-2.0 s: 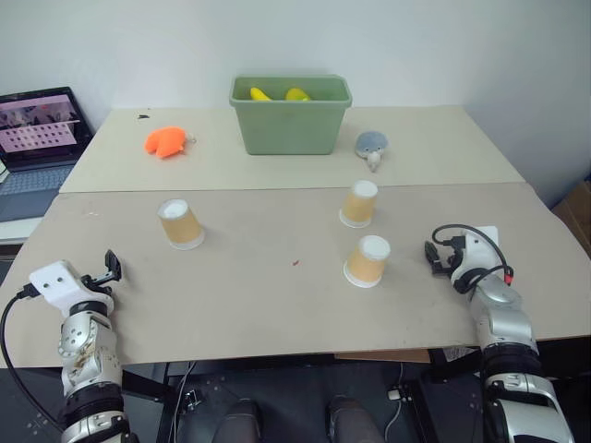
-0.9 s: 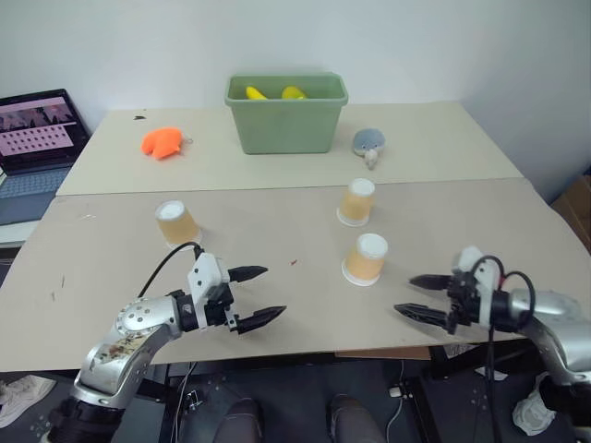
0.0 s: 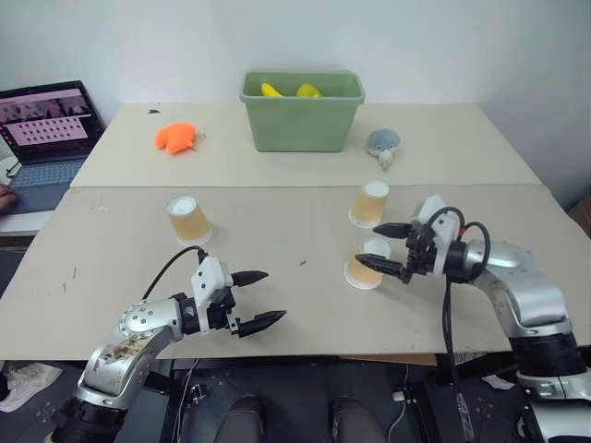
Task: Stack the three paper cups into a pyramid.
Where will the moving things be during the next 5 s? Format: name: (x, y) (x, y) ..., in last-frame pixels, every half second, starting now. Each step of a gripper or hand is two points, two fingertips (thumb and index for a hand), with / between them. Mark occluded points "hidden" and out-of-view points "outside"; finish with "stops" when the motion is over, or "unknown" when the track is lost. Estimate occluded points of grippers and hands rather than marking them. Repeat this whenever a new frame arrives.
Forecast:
tan paper cup: (367, 264) (367, 264) (367, 264) (357, 246) (269, 221) (259, 239) stops
tan paper cup: (368, 204) (368, 204) (368, 204) (365, 203) (361, 201) (358, 200) (357, 200) (358, 201) (356, 201) stops
tan paper cup: (189, 221) (189, 221) (189, 221) (185, 222) (180, 223) (176, 224) stops
left gripper: (269, 274)/(286, 311) (267, 273)/(284, 310) (266, 272)/(284, 309) (264, 273)/(283, 310) (258, 276)/(278, 311) (217, 275)/(247, 303) (221, 264)/(249, 294) (225, 263)/(252, 293) stops
right gripper: (355, 257)/(372, 230) (354, 256)/(371, 231) (355, 263)/(375, 236) (347, 243)/(369, 219) (255, 219)/(272, 192) (243, 238)/(260, 212) (249, 228)/(261, 202) (287, 211)/(302, 187) (316, 201)/(335, 182) (345, 191)/(368, 176) (343, 189)/(365, 174)
human hand: (17, 197)/(11, 189) (18, 186)/(27, 177) (18, 183)/(30, 174) (15, 192)/(13, 188) (5, 202)/(9, 197) (3, 204)/(7, 200) (17, 207)/(10, 203) (21, 209)/(16, 205) (21, 212)/(16, 209) stops

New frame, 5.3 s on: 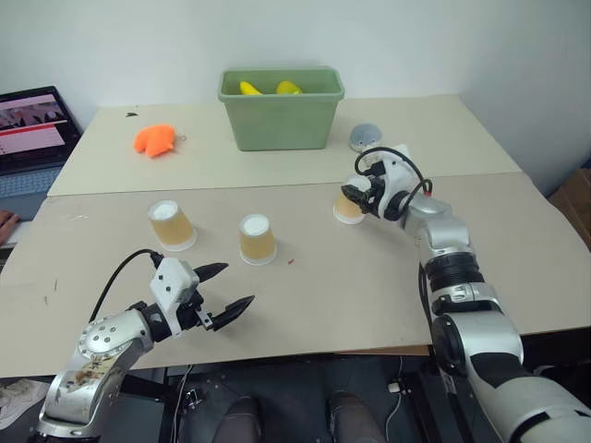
tan paper cup: (352, 199) (332, 213) (308, 231) (289, 244) stops
tan paper cup: (173, 225) (173, 225) (173, 225) (175, 224) (175, 224) (177, 224) (179, 223) (181, 222) (185, 220) stops
left gripper: (228, 264)/(255, 296) (228, 262)/(255, 294) (227, 260)/(254, 291) (227, 258)/(254, 289) (225, 257)/(253, 288) (192, 249)/(229, 270) (163, 239)/(206, 247) (151, 231)/(196, 229) (160, 213)/(204, 211) (162, 209)/(206, 207) (167, 205)/(202, 206)
right gripper: (341, 187)/(364, 173) (320, 202)/(341, 185) (295, 223)/(313, 204) (275, 239)/(292, 217) (273, 239)/(292, 215) (274, 221)/(295, 196) (292, 200)/(317, 178) (321, 186)/(351, 168) (323, 184)/(353, 166) (322, 185)/(352, 168) (306, 221)/(330, 194)
human hand: (18, 217)/(13, 213) (12, 220)/(10, 216) (6, 224)/(6, 219) (3, 224)/(6, 220) outside (3, 220)/(6, 210) (4, 219)/(6, 209) (6, 218)/(7, 208) (22, 209)/(22, 202) (27, 205)/(23, 200) (26, 206)/(23, 200)

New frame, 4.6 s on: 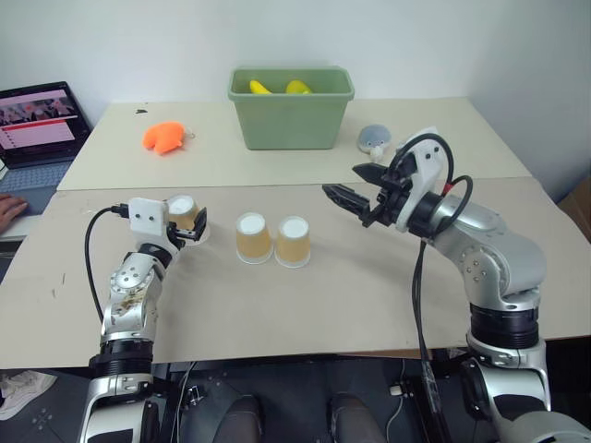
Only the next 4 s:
tan paper cup: (187, 220) (190, 221) (201, 190) (243, 186) (264, 193) (268, 202) stops
left gripper: (162, 209)/(206, 207) (168, 205)/(201, 206) (180, 164)/(214, 177) (229, 153)/(252, 174) (254, 158)/(273, 183) (264, 167)/(279, 195) (258, 166)/(272, 192) (195, 154)/(221, 163) (110, 166)/(149, 156)
right gripper: (322, 186)/(352, 168) (302, 230)/(324, 201) (300, 238)/(315, 205) (299, 237)/(314, 202) (300, 238)/(317, 204) (302, 239)/(321, 206) (305, 235)/(325, 203) (316, 223)/(338, 195) (342, 204)/(372, 186)
human hand: (27, 205)/(23, 199) (26, 206)/(23, 200) (27, 203)/(24, 197) (25, 204)/(23, 198) (11, 208)/(9, 203) (11, 214)/(7, 209) (14, 213)/(15, 208) stops

